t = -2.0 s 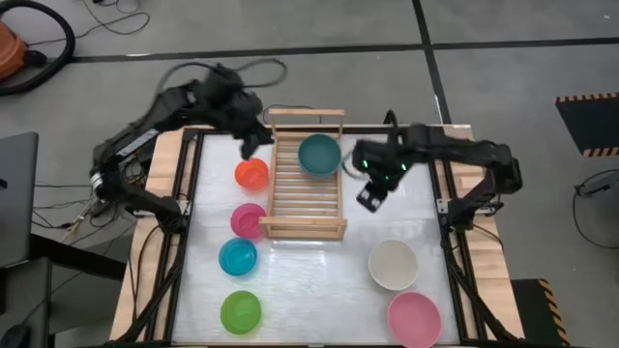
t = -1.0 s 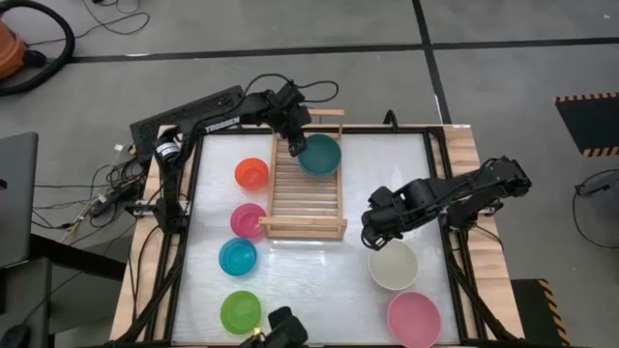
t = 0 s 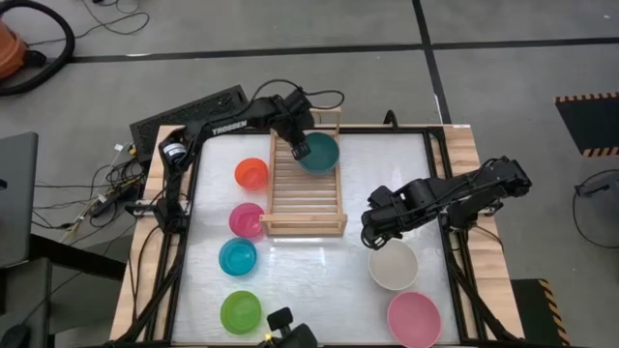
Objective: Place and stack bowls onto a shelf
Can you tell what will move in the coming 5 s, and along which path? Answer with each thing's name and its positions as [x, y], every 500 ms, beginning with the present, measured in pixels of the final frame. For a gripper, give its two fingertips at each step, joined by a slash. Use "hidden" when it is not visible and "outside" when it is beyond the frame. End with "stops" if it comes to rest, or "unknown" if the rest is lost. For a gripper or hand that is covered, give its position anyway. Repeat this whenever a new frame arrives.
white bowl: [393, 265] [393, 265] [393, 265] [392, 258] [391, 226] [366, 174] [337, 138] [322, 144] [316, 148] stops
robot's left gripper: [303, 141]/[303, 141] [311, 127]/[311, 127] [278, 88]/[278, 94] [277, 87]/[278, 103] [259, 69]/[264, 84] [228, 64]/[236, 78] [223, 66]/[231, 81] stops
robot's right gripper: [383, 226]/[391, 219] [393, 231]/[401, 222] [401, 243]/[408, 231] [404, 250]/[407, 244] [400, 231]/[400, 231] [392, 159]/[392, 159] [347, 135]/[348, 135] [337, 144]/[338, 144] [333, 147]/[334, 147] stops

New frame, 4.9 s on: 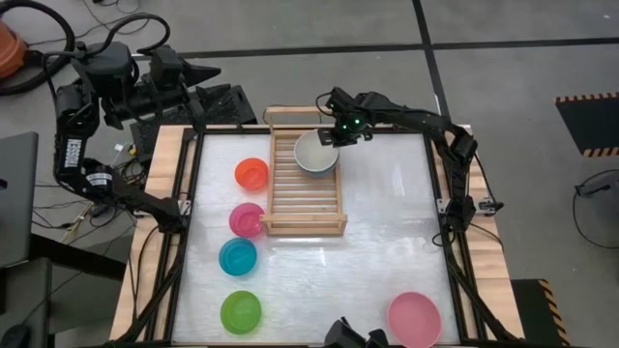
large light pink bowl: [414, 320] [414, 320] [414, 320] [414, 320] [414, 320] [414, 320] [414, 320] [410, 314] [401, 299] [388, 218] [364, 119]
robot's left gripper: [221, 71]/[230, 85] [221, 71]/[230, 85] [221, 72]/[230, 86] [225, 74]/[234, 88] [225, 77]/[234, 91] [226, 78]/[235, 92] [243, 86]/[251, 100] [247, 83]/[255, 96] [246, 80]/[255, 92] stops
robot's right gripper: [333, 147]/[337, 147] [330, 147]/[340, 146] [333, 144]/[340, 142] [336, 157]/[338, 157] [354, 171]/[355, 170] [398, 244]/[406, 233] [421, 293]/[428, 279] [422, 310]/[425, 295] [408, 302]/[408, 302] [385, 214]/[385, 214] [370, 117]/[371, 117]

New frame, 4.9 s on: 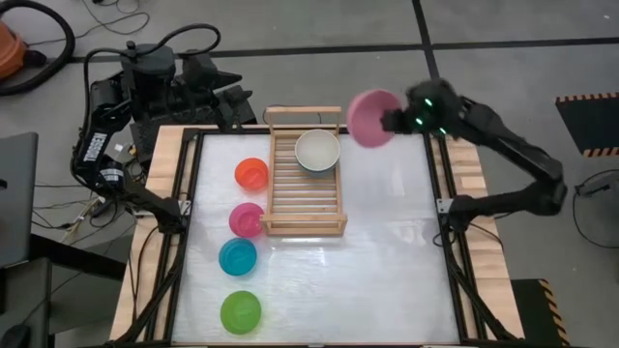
large light pink bowl: [374, 118] [324, 126] [319, 144] stops
robot's left gripper: [242, 78]/[251, 91] [240, 83]/[249, 96] [238, 83]/[247, 96] [238, 83]/[247, 96] [238, 83]/[247, 96] [238, 83]/[247, 96] [237, 82]/[246, 95] [236, 83]/[246, 95] [240, 111]/[249, 123] [245, 145]/[253, 153] [242, 156]/[249, 164]
robot's right gripper: [380, 121]/[381, 121] [330, 131]/[331, 131] [327, 149]/[328, 149] [330, 146]/[333, 146] [329, 136]/[337, 137] [334, 139]/[344, 139] [340, 138]/[342, 138] [339, 153]/[340, 153] [343, 142]/[345, 141] [370, 130]/[371, 129] [384, 130]/[385, 129]

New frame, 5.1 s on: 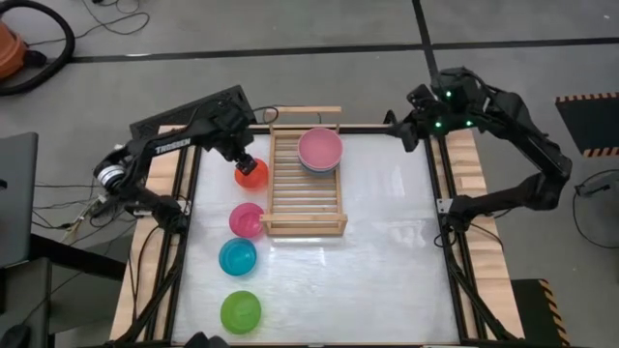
orange bowl: [251, 174] [251, 174] [253, 161] [255, 147] [257, 132] [265, 129] [274, 127] [282, 127] [287, 141] [304, 167] [323, 194]
robot's left gripper: [241, 157]/[249, 165] [242, 165]/[246, 171] [239, 170]/[239, 170] [238, 140]/[238, 140] [241, 125]/[241, 125] [250, 117]/[250, 117] [264, 121]/[264, 121] [267, 124]/[267, 125] [283, 140]/[290, 150] [268, 141]/[276, 152] [245, 124]/[255, 134]
robot's right gripper: [384, 132]/[385, 131] [376, 145]/[378, 144] [351, 154]/[353, 152] [297, 142]/[299, 141] [288, 143]/[292, 139] [284, 136]/[293, 128] [291, 130]/[298, 126] [297, 131]/[298, 130] [301, 135]/[301, 135] [342, 152]/[342, 152] [335, 187]/[335, 186]

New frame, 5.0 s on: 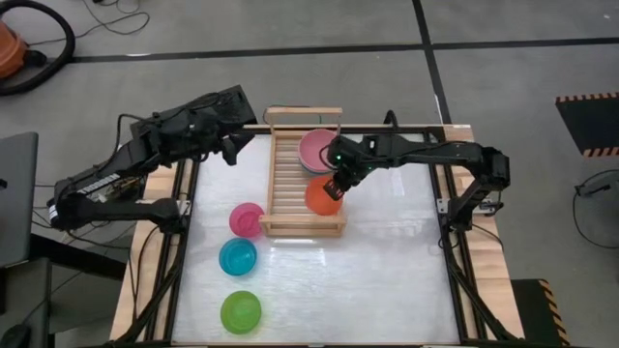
orange bowl: [324, 195] [323, 200] [323, 206] [322, 211] stops
robot's left gripper: [244, 124]/[254, 134] [242, 121]/[252, 130] [243, 120]/[254, 129] [244, 121]/[256, 129] [244, 120]/[256, 129] [244, 122]/[256, 131] [236, 140]/[248, 150] [223, 184]/[235, 193] [226, 198]/[235, 205] [230, 193]/[235, 197] [222, 206]/[225, 210]
robot's right gripper: [334, 187]/[335, 186] [335, 195]/[335, 195] [331, 202]/[331, 202] [333, 205]/[334, 205] [334, 204]/[335, 204] [334, 205]/[338, 203] [335, 190]/[343, 186] [339, 174]/[347, 171] [339, 176]/[347, 172] [331, 182]/[336, 177] [320, 206]/[322, 196]

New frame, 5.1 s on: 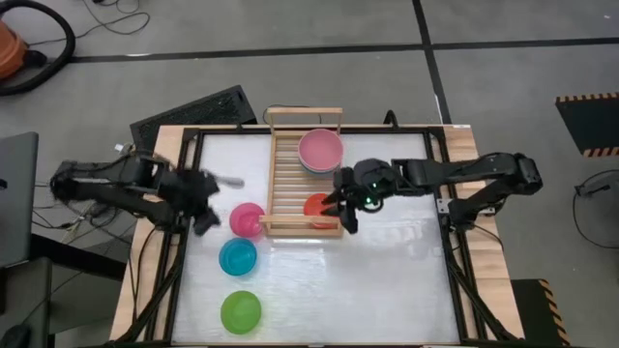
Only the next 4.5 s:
green bowl: [241, 312] [244, 313] [249, 315] [335, 307] stops
small magenta bowl: [247, 220] [247, 220] [247, 220] [247, 220] [247, 220] [247, 220] [247, 220] [248, 219] [238, 226] [241, 242]
blue bowl: [238, 256] [238, 256] [238, 256] [238, 256] [238, 256] [238, 256] [238, 256] [238, 256] [236, 263] [240, 280]
robot's left gripper: [219, 220]/[221, 224] [195, 282]/[195, 282] [228, 308]/[228, 308] [301, 292]/[301, 292] [254, 240]/[254, 240] [243, 222]/[243, 222] [244, 238]/[244, 238] [247, 229]/[247, 229] [238, 236]/[238, 236] [248, 253]/[248, 253]
robot's right gripper: [320, 212]/[322, 203] [320, 224]/[324, 215] [321, 233]/[324, 224] [337, 253]/[338, 242] [369, 255]/[374, 245] stops

